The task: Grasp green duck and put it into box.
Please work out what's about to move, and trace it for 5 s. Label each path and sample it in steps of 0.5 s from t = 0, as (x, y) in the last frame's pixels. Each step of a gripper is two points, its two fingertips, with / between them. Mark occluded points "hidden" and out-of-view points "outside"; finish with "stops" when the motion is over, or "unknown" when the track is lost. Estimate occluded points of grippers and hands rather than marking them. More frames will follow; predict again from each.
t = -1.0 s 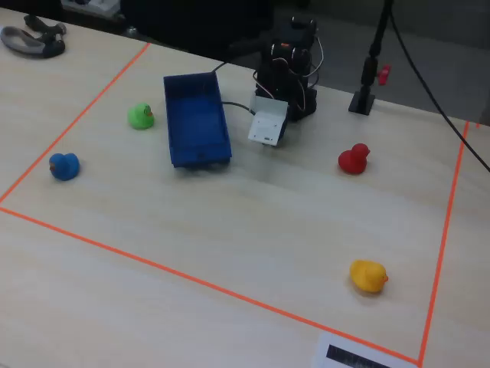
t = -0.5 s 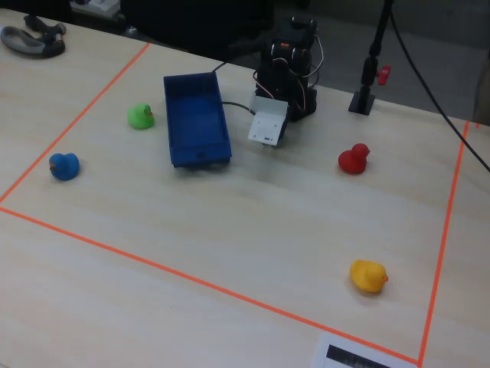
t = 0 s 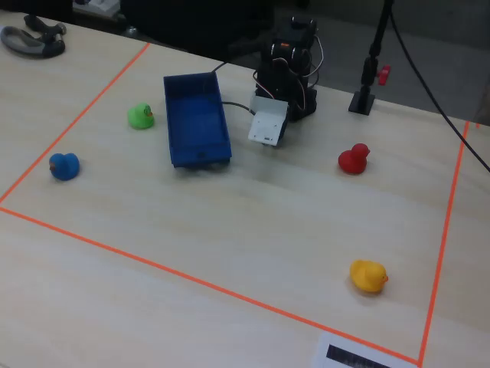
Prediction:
black robot gripper: (264, 145)/(272, 146) (263, 144)/(271, 145) (262, 143)/(269, 144) (260, 142)/(268, 143) (202, 94)/(207, 97) (86, 59)/(86, 69) (125, 87)/(124, 98) (133, 95)/(133, 108) (142, 103)/(143, 118) (144, 110)/(146, 125) (141, 113)/(142, 126)

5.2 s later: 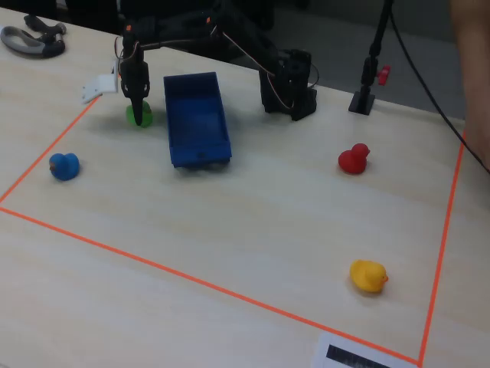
green duck: (139, 114) (132, 96) (150, 77) (170, 79) (178, 94) (186, 109) stops
black robot gripper: (139, 114)/(139, 126) (133, 97)/(131, 107) (151, 79)/(151, 88) (170, 80)/(172, 88) (179, 90)/(181, 99) (188, 100)/(190, 110) (166, 92)/(171, 99) (237, 126)/(244, 128) (261, 140)/(269, 141) (263, 143)/(271, 145) (263, 144)/(272, 146)

